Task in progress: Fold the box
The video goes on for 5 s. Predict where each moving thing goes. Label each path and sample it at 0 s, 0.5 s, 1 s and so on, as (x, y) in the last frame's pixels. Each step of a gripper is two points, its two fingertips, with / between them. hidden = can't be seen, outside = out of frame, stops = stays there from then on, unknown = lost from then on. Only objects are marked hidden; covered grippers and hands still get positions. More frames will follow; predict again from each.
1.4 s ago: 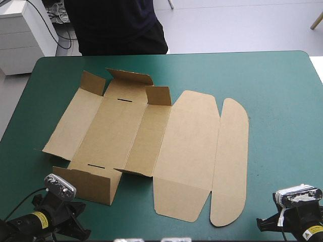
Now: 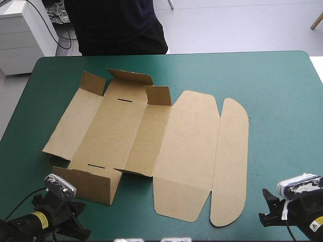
right gripper: (264, 190)/(286, 187) (242, 156)/(260, 152) (221, 123)/(234, 116) (199, 90)/(208, 82) (180, 95)/(188, 87) (161, 100)/(169, 91) (158, 98)/(166, 89) (159, 95)/(162, 92) (159, 95)/(161, 93) (159, 98)/(161, 96) (157, 103)/(159, 101)

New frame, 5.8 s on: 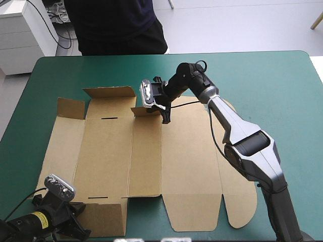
left gripper: (68, 198)/(85, 205) (68, 198)/(85, 205) (68, 198)/(85, 205) (61, 190)/(79, 196) (50, 162)/(71, 167) (62, 138)/(82, 145) (79, 130)/(96, 138) (68, 124)/(78, 127) (42, 121)/(48, 117) (14, 124)/(23, 116) (14, 131)/(28, 124)
right gripper: (148, 111)/(148, 109) (148, 113)/(148, 109) (152, 107)/(155, 97) (175, 79)/(184, 69) (206, 78)/(218, 72) (233, 108)/(247, 103) (252, 137)/(268, 132) (262, 148)/(278, 142) (267, 150)/(284, 144) (270, 149)/(287, 142) (270, 148)/(287, 141)

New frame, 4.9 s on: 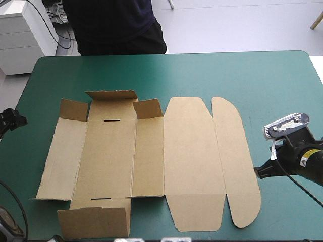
brown cardboard box: (151, 162) (151, 162) (151, 162) (151, 162) (151, 162) (151, 160) (152, 153) (153, 146) (160, 140) (169, 154) (178, 167)
left gripper: (13, 129)/(27, 122) (22, 146)/(38, 136) (31, 163)/(50, 150) (42, 170)/(57, 160) (55, 168)/(63, 163) (71, 164)/(75, 162) (73, 151)/(77, 149) (75, 137)/(78, 136) (85, 113)/(88, 112) (107, 100)/(110, 101) (134, 98)/(136, 101)

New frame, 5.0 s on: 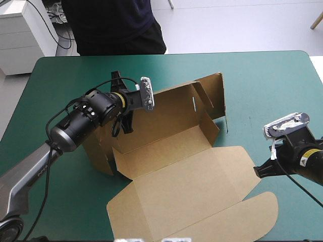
brown cardboard box: (179, 168) (176, 173) (174, 176) (174, 177) stops
left gripper: (136, 98)/(138, 101) (143, 106)/(144, 108) (148, 106)/(149, 110) (150, 110)/(150, 113) stops
right gripper: (270, 147)/(287, 141) (269, 147)/(287, 141) (269, 147)/(287, 141) (265, 141)/(282, 136) (247, 92)/(257, 89) (233, 71)/(238, 69) (221, 67)/(225, 66) (223, 81)/(226, 80) (228, 101)/(231, 100) (229, 122)/(231, 121) (222, 138)/(224, 136)

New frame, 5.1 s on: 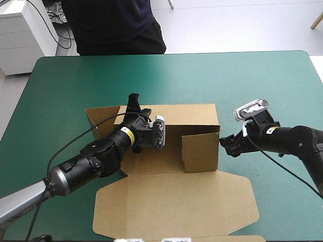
brown cardboard box: (172, 178) (172, 178) (172, 178) (172, 178) (171, 179) (170, 178) (170, 178) (170, 178) (175, 178) (182, 179) (183, 180)
left gripper: (150, 110)/(150, 113) (150, 110)/(150, 113) (150, 110)/(150, 113) (150, 110)/(150, 114) (153, 110)/(153, 117) (160, 106)/(162, 128) (132, 100)/(140, 119) (104, 94)/(117, 110) (77, 97)/(93, 110) (56, 106)/(73, 117) (56, 104)/(73, 114)
right gripper: (220, 141)/(222, 139) (213, 145)/(215, 143) (207, 145)/(209, 143) (203, 143)/(206, 141) (212, 136)/(215, 135) (212, 136)/(215, 134) (212, 135)/(215, 134) (212, 135)/(215, 134) (218, 135)/(220, 134) (226, 135)/(229, 134) (228, 134)/(231, 133)

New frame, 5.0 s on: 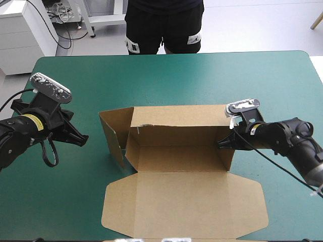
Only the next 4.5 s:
brown cardboard box: (183, 180) (188, 172) (188, 168) (187, 167) (187, 167) (187, 167) (187, 167) (187, 167) (195, 167) (202, 139)
left gripper: (56, 104)/(73, 114) (56, 104)/(73, 114) (56, 104)/(73, 114) (51, 106)/(69, 115) (45, 108)/(63, 116) (42, 109)/(61, 116) (43, 110)/(62, 116) (43, 110)/(62, 116) (43, 110)/(63, 116) (46, 109)/(66, 115)
right gripper: (228, 134)/(231, 133) (218, 112)/(221, 111) (212, 103)/(216, 102) (210, 99)/(219, 97) (210, 94)/(224, 91) (208, 107)/(224, 103) (209, 117)/(223, 113) (214, 117)/(220, 116) (217, 113)/(220, 111) (246, 86)/(249, 84)

